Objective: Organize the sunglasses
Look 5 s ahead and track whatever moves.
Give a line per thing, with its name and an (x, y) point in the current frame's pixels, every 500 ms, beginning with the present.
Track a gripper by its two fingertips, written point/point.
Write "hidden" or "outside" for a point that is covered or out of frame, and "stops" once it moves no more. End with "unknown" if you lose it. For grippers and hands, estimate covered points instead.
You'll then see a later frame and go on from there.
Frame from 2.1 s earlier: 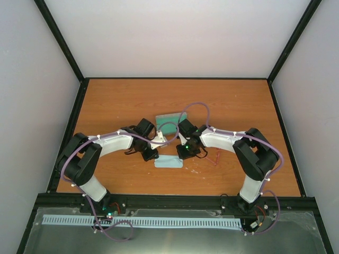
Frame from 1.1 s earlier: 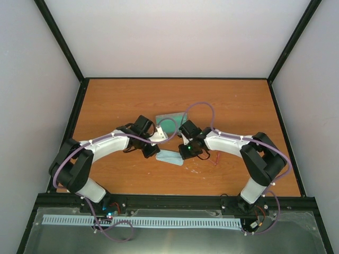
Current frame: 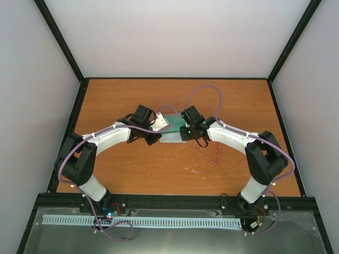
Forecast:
light blue cleaning cloth: (173, 138) (172, 131) (173, 130) stops
robot's left gripper: (160, 136)/(160, 136) (161, 129)/(161, 129) (160, 127)/(160, 127) (160, 127)/(160, 127) (160, 126)/(160, 126) (160, 125)/(160, 125) (159, 124)/(162, 127) (158, 121)/(164, 129) (158, 121)/(164, 130) (160, 124)/(164, 131) (164, 128)/(167, 134)
robot's right gripper: (186, 133)/(186, 133) (185, 125)/(185, 125) (184, 124)/(184, 124) (184, 122)/(184, 122) (183, 121)/(183, 121) (183, 123)/(183, 123) (182, 123)/(183, 122) (182, 124)/(186, 123) (184, 125)/(190, 124) (194, 122)/(199, 122) (222, 151)/(227, 151)

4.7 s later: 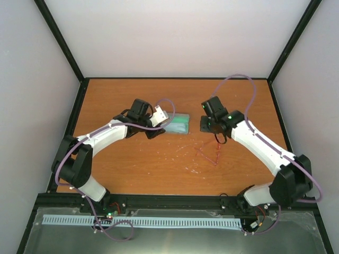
red translucent sunglasses: (210, 151) (210, 151) (208, 150) (206, 149) (206, 148) (205, 146) (203, 144) (200, 141) (199, 139) (198, 140) (197, 141)
robot's left gripper: (161, 125)/(165, 132) (165, 127)/(168, 134) (168, 128)/(171, 135) (169, 128)/(173, 135) (173, 130)/(176, 137) (181, 135)/(183, 143) (188, 148)/(188, 153) (193, 146)/(193, 151) (195, 148)/(195, 153) (194, 148)/(194, 154) (190, 133)/(191, 141)
robot's right gripper: (206, 125)/(210, 125) (224, 153)/(229, 154) (216, 149)/(221, 150) (213, 148)/(217, 150) (212, 150)/(215, 151) (213, 148)/(214, 148) (210, 142)/(211, 143) (206, 140)/(206, 141) (203, 139)/(203, 139) (201, 140)/(201, 140) (198, 141)/(199, 142)

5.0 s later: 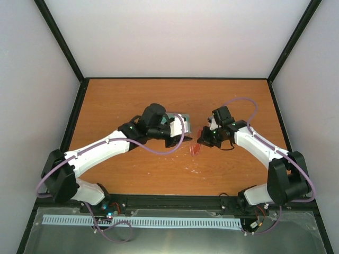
red translucent sunglasses: (197, 141) (195, 138) (195, 138) (194, 136) (191, 134) (192, 133) (192, 132) (193, 131) (194, 131) (194, 130) (197, 128)
robot's left gripper: (190, 132)/(191, 138) (183, 126)/(183, 128) (185, 123)/(185, 125) (188, 127)/(188, 128) (190, 125)/(191, 127) (193, 122)/(194, 125) (185, 114)/(186, 115) (185, 117)/(187, 123) (187, 127)/(187, 127) (190, 130)/(190, 131) (196, 136)/(196, 139)
robot's right gripper: (198, 141)/(199, 142) (196, 138)/(197, 138) (197, 138)/(197, 139) (196, 138)/(197, 138) (192, 134)/(192, 134) (192, 133)/(193, 133) (194, 133)/(194, 134) (195, 133)/(196, 133) (197, 132)/(198, 132) (196, 131)/(196, 131) (194, 126)/(195, 126)

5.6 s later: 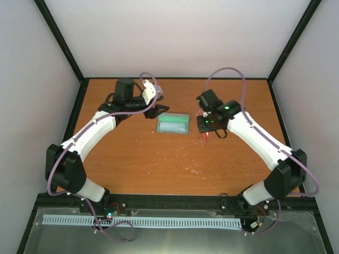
red translucent sunglasses: (203, 126) hidden hidden hidden (175, 123) (174, 123) (173, 125) (172, 126) hidden hidden hidden
robot's left gripper: (164, 99)/(169, 109) (134, 94)/(141, 101) (127, 97)/(135, 103) (128, 100)/(135, 106) (129, 100)/(136, 105) (130, 100)/(136, 105) (130, 100)/(136, 105) (130, 101)/(136, 105) (130, 100)/(136, 105) (137, 100)/(142, 106) (129, 99)/(135, 103)
robot's right gripper: (205, 126)/(206, 126) (194, 129)/(194, 129) (183, 123)/(183, 122) (177, 127)/(177, 127) (175, 121)/(176, 121) (172, 120)/(172, 120) (171, 123)/(171, 122) (170, 129)/(172, 122) (172, 129)/(175, 121) (181, 129)/(184, 126) (183, 129)/(190, 127)

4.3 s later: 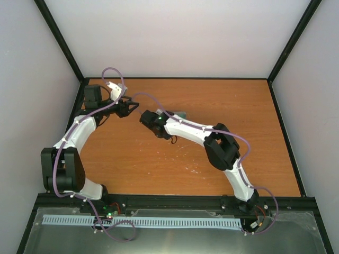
robot's right gripper: (174, 126)/(179, 121) (189, 126)/(195, 124) (185, 137)/(194, 136) (180, 127)/(187, 125) (178, 129)/(186, 126) (179, 129)/(185, 126) (179, 132)/(185, 129) (176, 125)/(179, 123) (174, 130)/(178, 128) (176, 131)/(186, 127) (179, 134)/(188, 129)

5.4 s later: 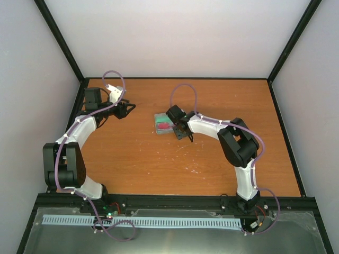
robot's left gripper: (129, 102)/(135, 106) (129, 102)/(135, 106) (129, 102)/(135, 106) (129, 102)/(135, 106) (129, 102)/(135, 106) (129, 102)/(135, 106) (129, 102)/(135, 106) (131, 99)/(135, 101) (147, 99)/(148, 101) (153, 110)/(155, 111) (156, 118)/(157, 119)
robot's right gripper: (180, 133)/(190, 129) (182, 130)/(192, 127) (182, 125)/(192, 122) (182, 123)/(185, 123) (179, 126)/(181, 125) (175, 124)/(178, 123) (174, 123)/(177, 122) (176, 110)/(183, 109) (193, 136)/(194, 136) (184, 137)/(185, 137) (180, 133)/(181, 134)

